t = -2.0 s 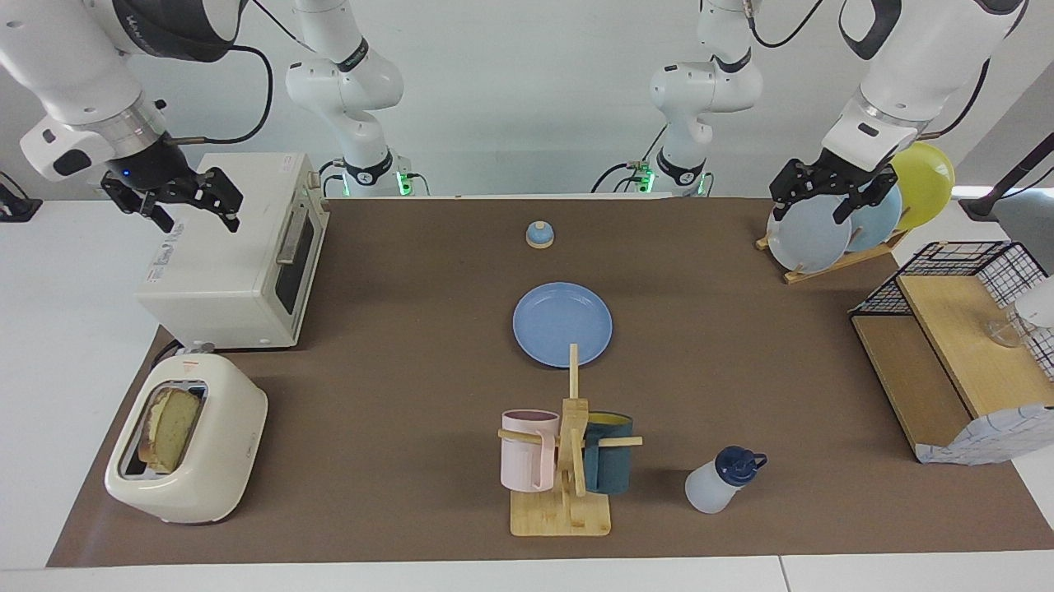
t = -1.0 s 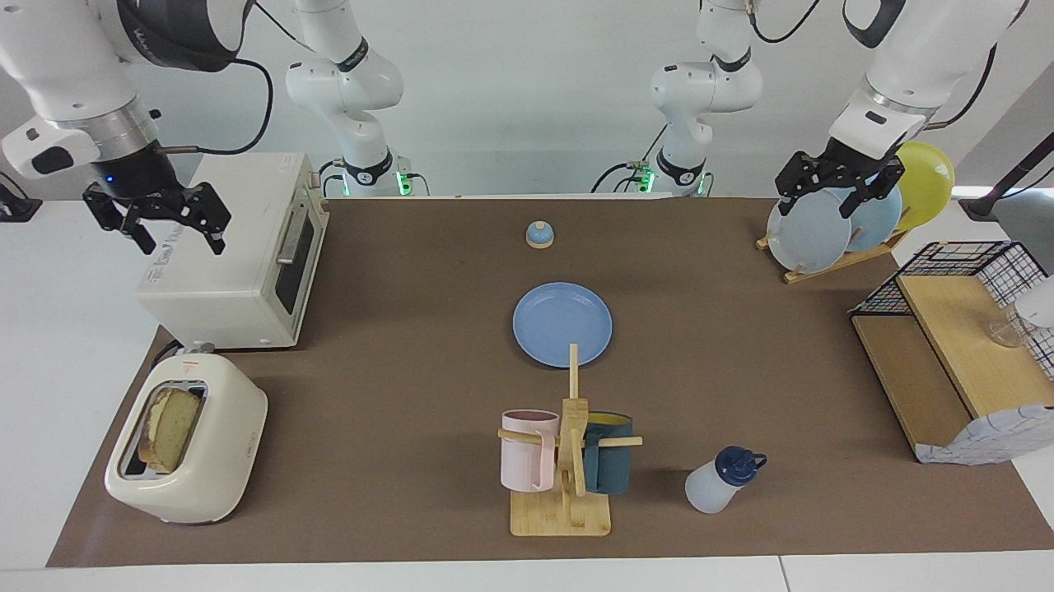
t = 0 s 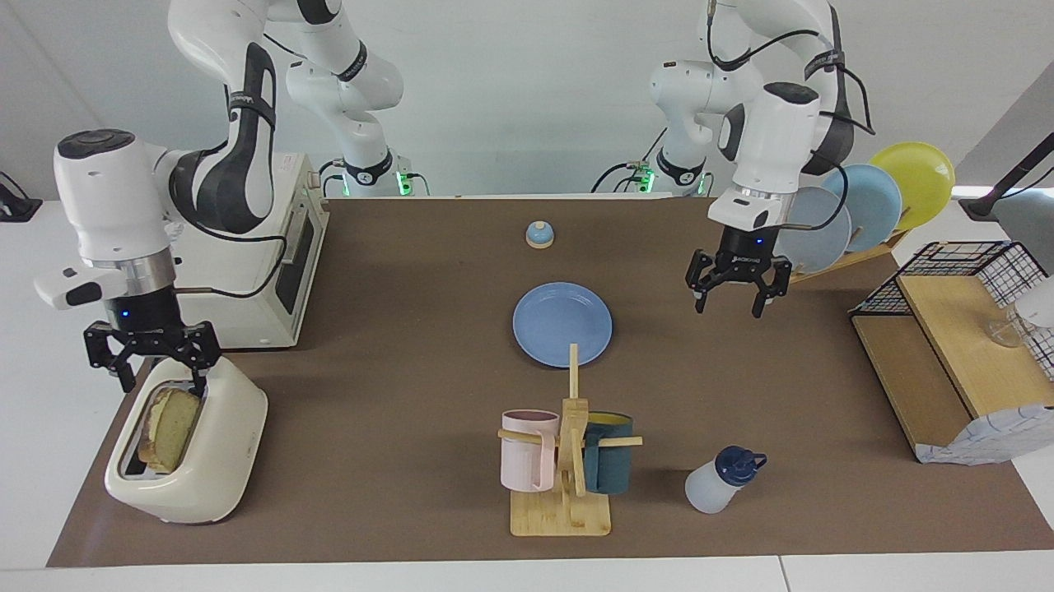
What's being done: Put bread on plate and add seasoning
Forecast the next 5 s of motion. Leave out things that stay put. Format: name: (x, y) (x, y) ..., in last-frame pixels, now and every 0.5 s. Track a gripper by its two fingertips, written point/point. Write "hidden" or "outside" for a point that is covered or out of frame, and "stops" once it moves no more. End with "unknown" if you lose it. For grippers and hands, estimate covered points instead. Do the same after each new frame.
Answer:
slice of bread: (168, 433) (168, 433) (163, 430) (239, 341) (393, 306) (522, 311) (572, 308) (582, 306) (566, 310) (551, 321) (550, 327)
seasoning bottle with blue cap: (721, 480) (721, 480) (721, 480) (721, 480) (721, 480) (721, 480) (716, 485) (721, 486) (750, 477) (780, 425) (765, 310)
robot's left gripper: (702, 313)/(754, 317) (665, 368)/(714, 372) (671, 414)/(720, 411) (671, 445)/(721, 439) (685, 460)/(735, 453) (677, 477)/(728, 471) (692, 496)/(730, 492) (703, 498)/(733, 494) (728, 491)/(753, 486) (762, 432)/(793, 436) (753, 299)/(780, 314)
robot's right gripper: (130, 389)/(197, 389) (141, 405)/(178, 405) (153, 407)/(160, 406) (212, 309)/(218, 308) (378, 279)/(382, 278) (518, 288)/(522, 288) (576, 290)/(580, 290) (577, 287)/(580, 287) (552, 295)/(556, 295) (527, 303)/(530, 303) (515, 296)/(552, 296)

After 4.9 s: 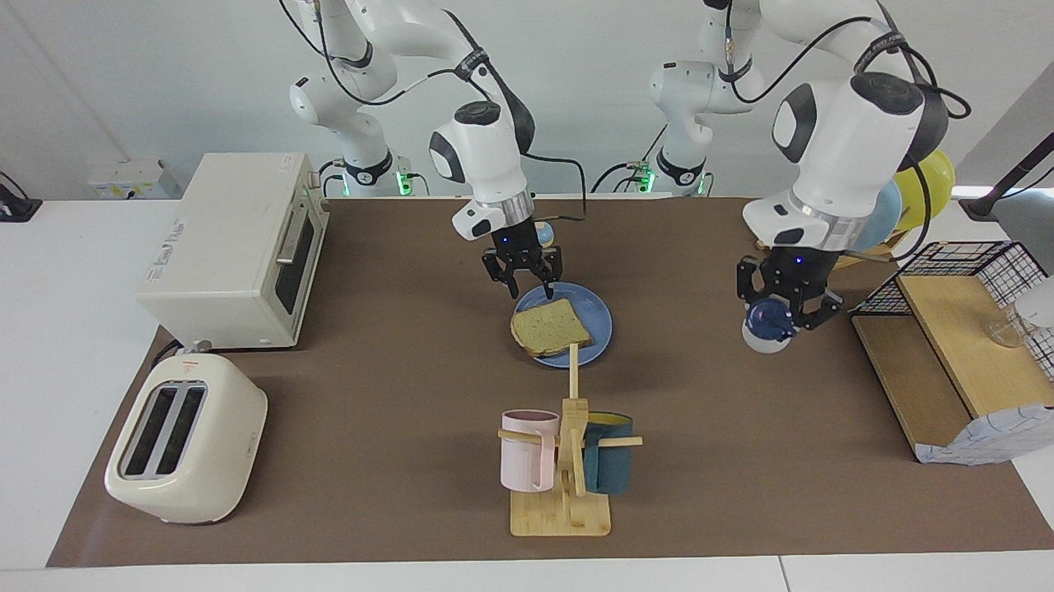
seasoning bottle with blue cap: (769, 326) (743, 226) (719, 214) (701, 206) stops
robot's left gripper: (754, 322)/(782, 335) (738, 221)/(754, 239) (710, 207)/(721, 227) (698, 204)/(706, 223) stops
robot's right gripper: (518, 297)/(549, 298) (510, 292)/(554, 292) (544, 235)/(591, 234) (615, 180)/(658, 167) (636, 173)/(671, 161) (647, 177)/(675, 167) (654, 176)/(675, 168) (660, 175)/(671, 171) (660, 182)/(671, 178) (662, 182)/(669, 179) (682, 182)/(685, 181)

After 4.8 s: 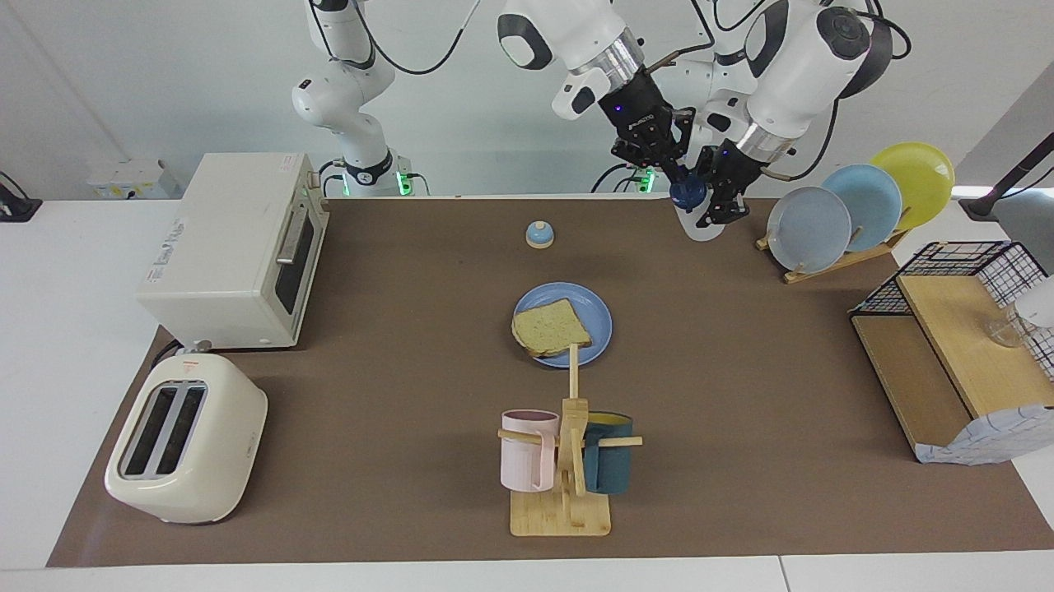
seasoning bottle with blue cap: (698, 209) (697, 207) (696, 211) (691, 220) (668, 249) (637, 278) (638, 286) (640, 294) (624, 304) (635, 317) (625, 317)
robot's left gripper: (694, 206)/(702, 225) (691, 204)/(699, 224) (691, 204)/(699, 224) (688, 217)/(699, 234) (671, 246)/(682, 261) (644, 275)/(652, 290) (640, 290)/(647, 305) (652, 284)/(657, 299) (642, 304)/(640, 317) (641, 309)/(639, 322) (660, 322)/(659, 336)
robot's right gripper: (678, 182)/(685, 180) (676, 198)/(686, 195) (584, 236)/(633, 233) (345, 255)/(399, 262) (235, 219)/(292, 222) (215, 229)/(273, 233) (203, 230)/(261, 235) (187, 230)/(245, 234) stops

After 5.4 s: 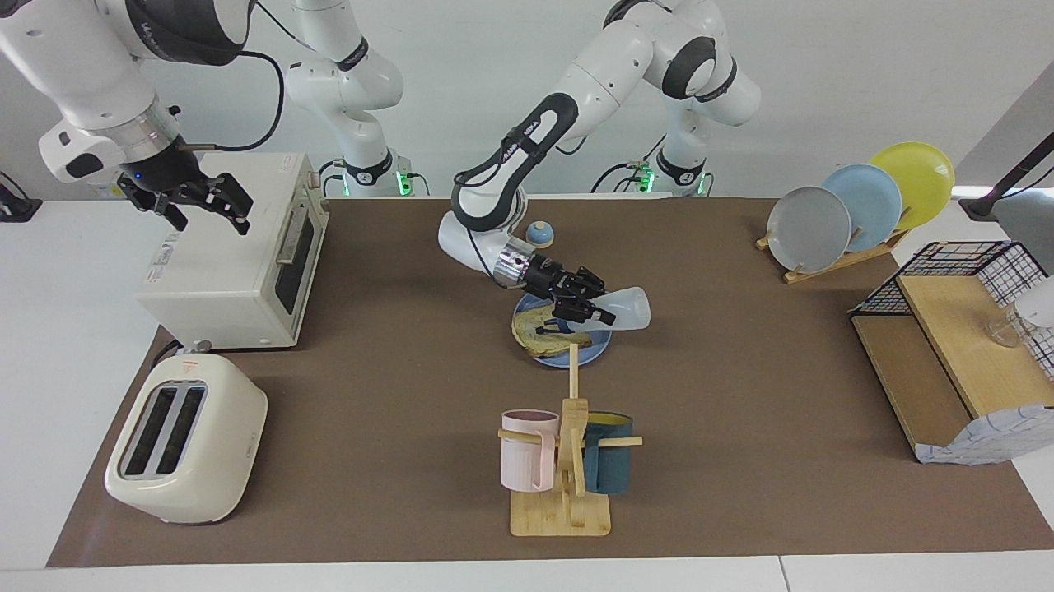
seasoning bottle with blue cap: (606, 312) (643, 325) (639, 306) (644, 287) (702, 304) (721, 369) (731, 425) (728, 452) (728, 463) stops
robot's left gripper: (622, 309)/(616, 322) (657, 322)/(655, 336) (641, 318)/(637, 331) (654, 279)/(662, 290) (698, 305)/(723, 313) (720, 379)/(750, 384) (722, 431)/(750, 436) (713, 464)/(740, 469) (721, 472)/(748, 477) (715, 469)/(742, 474) (708, 464)/(752, 472)

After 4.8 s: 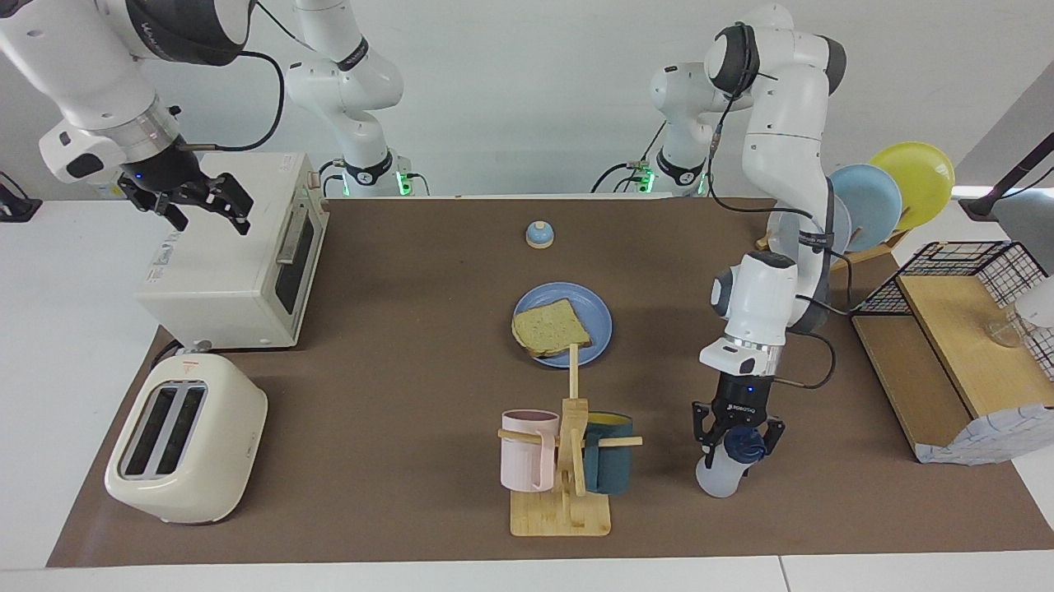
robot's left gripper: (714, 468)/(744, 474) (705, 459)/(759, 470) (708, 433)/(760, 442) (680, 352)/(733, 360) (696, 272)/(756, 275) (770, 233)/(834, 239) (773, 203)/(838, 210) (796, 203)/(859, 202) (775, 230)/(830, 230) (800, 199)/(857, 198) (788, 211)/(842, 212)

